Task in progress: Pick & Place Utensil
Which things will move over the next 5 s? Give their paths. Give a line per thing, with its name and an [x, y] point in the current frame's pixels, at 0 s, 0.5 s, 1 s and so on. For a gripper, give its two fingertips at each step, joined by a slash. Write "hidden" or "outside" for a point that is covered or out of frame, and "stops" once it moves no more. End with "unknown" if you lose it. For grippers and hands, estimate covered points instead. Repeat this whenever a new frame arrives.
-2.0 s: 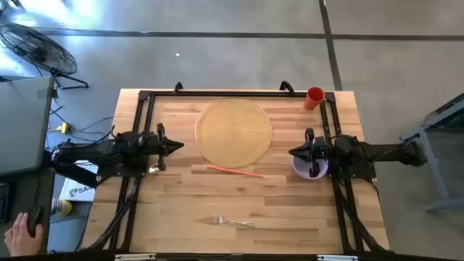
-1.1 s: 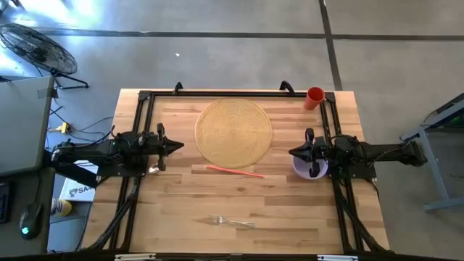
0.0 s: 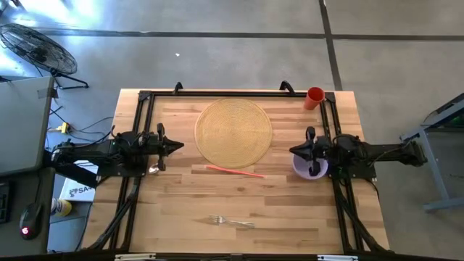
purple bowl: [310, 162] [310, 162] [310, 162] [310, 162] [310, 162] [310, 162] [311, 163] [308, 164] [289, 153] [257, 134] [235, 123]
robot's right gripper: [290, 150]/[289, 149] [286, 152]/[286, 152] [278, 163]/[278, 163] [288, 177]/[289, 175] [290, 170]/[297, 166] [292, 172]/[298, 170] [294, 171]/[295, 171] [291, 170]/[292, 170] [280, 161]/[280, 161] [246, 145]/[246, 145] [235, 139]/[235, 138]

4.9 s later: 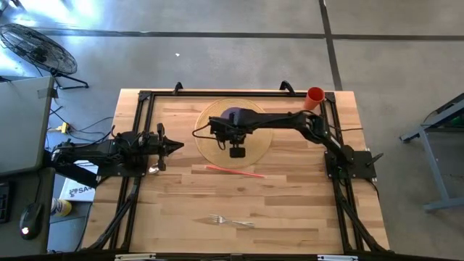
robot's right gripper: [235, 139]/[235, 138] [234, 137]/[234, 137] [234, 138]/[234, 138] [234, 139]/[234, 137] [234, 138]/[235, 129] [265, 129]/[272, 117] [295, 116]/[313, 113] [301, 105]/[318, 109] [304, 100]/[320, 104] [306, 97]/[323, 102] [304, 96]/[319, 101]

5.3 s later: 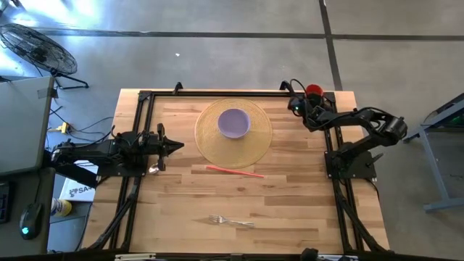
red cup: [312, 96] [312, 96] [312, 96] [312, 96] [312, 96] [312, 96] [313, 96] [314, 96] [311, 97] [305, 100] [286, 102]
robot's right gripper: [300, 98]/[315, 101] [299, 99]/[313, 104] [295, 102]/[308, 105] [303, 107]/[315, 110] [304, 103]/[317, 106] [303, 97]/[319, 102] [306, 91]/[322, 98] [307, 91]/[323, 97] [307, 92]/[322, 97] [297, 99]/[312, 102] [281, 103]/[296, 102]

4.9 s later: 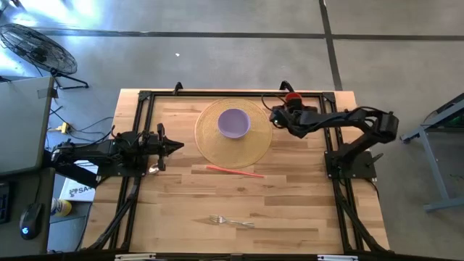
red cup: [292, 103] [262, 100] [255, 102] stops
robot's right gripper: [285, 103]/[301, 103] [257, 104]/[270, 97] [251, 107]/[261, 98] [251, 108]/[262, 98] [251, 107]/[264, 96] [257, 106]/[271, 94] [247, 149]/[255, 131] [229, 173]/[233, 155] [223, 177]/[225, 163] [226, 176]/[226, 170] [229, 176]/[229, 174]

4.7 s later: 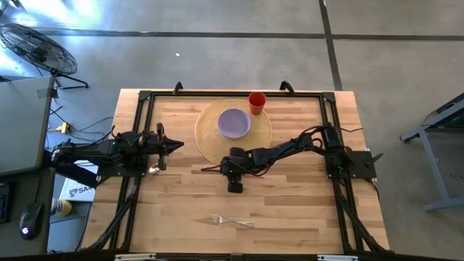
red straw: [236, 173] [243, 174] [249, 175] [248, 169] [248, 148] [250, 89] [257, 83] [253, 89] [247, 89] stops
robot's right gripper: [227, 175]/[227, 171] [233, 176]/[233, 176] [240, 176]/[240, 173] [241, 174]/[241, 173] [233, 147]/[233, 147] [247, 83]/[247, 83] [255, 79]/[255, 79] [253, 86]/[255, 84] [252, 103]/[257, 98] [235, 166]/[236, 159] [225, 211]/[224, 202]

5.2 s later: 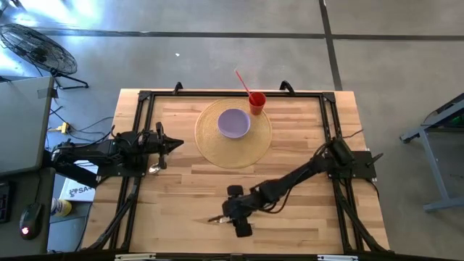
metal fork: [232, 221] [232, 221] [231, 221] [243, 213] [242, 208] [241, 207] [240, 206] [240, 205] [240, 190] [239, 164] [238, 138]
robot's right gripper: [227, 222]/[225, 212] [233, 227]/[231, 218] [235, 226]/[233, 221] [245, 210]/[245, 209] [244, 205]/[243, 203] [241, 206]/[240, 203] [239, 209]/[238, 205] [240, 205]/[240, 204] [233, 183]/[233, 182] [224, 150]/[224, 150] [231, 122]/[232, 122]

